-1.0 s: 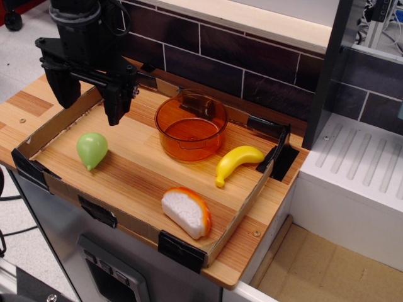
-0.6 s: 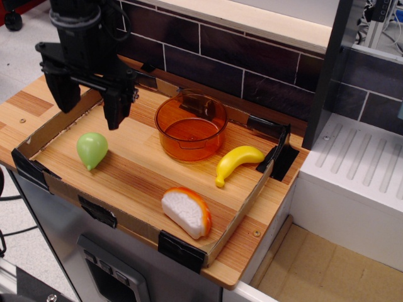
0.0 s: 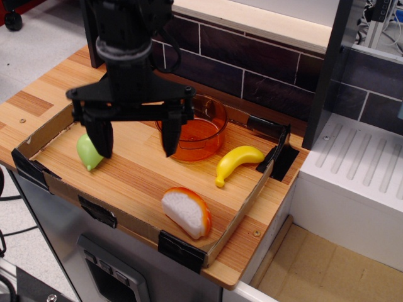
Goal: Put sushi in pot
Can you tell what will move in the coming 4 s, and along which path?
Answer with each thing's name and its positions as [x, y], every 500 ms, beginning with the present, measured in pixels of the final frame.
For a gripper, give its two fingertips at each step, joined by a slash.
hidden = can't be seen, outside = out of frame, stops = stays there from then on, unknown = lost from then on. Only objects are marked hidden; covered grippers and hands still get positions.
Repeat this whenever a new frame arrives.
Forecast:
orange and white toy sushi: [187, 212] [187, 212] [187, 212] [189, 192] [190, 172] [186, 118] [181, 96] [187, 127] [190, 135]
black robot gripper: [107, 157]/[169, 155] [136, 196]/[195, 177] [161, 215]/[212, 194] [169, 202]/[215, 183] [177, 189]/[217, 171] [177, 138]/[213, 119] [174, 117]/[203, 101] [177, 119]/[211, 102] [178, 99]/[218, 76]

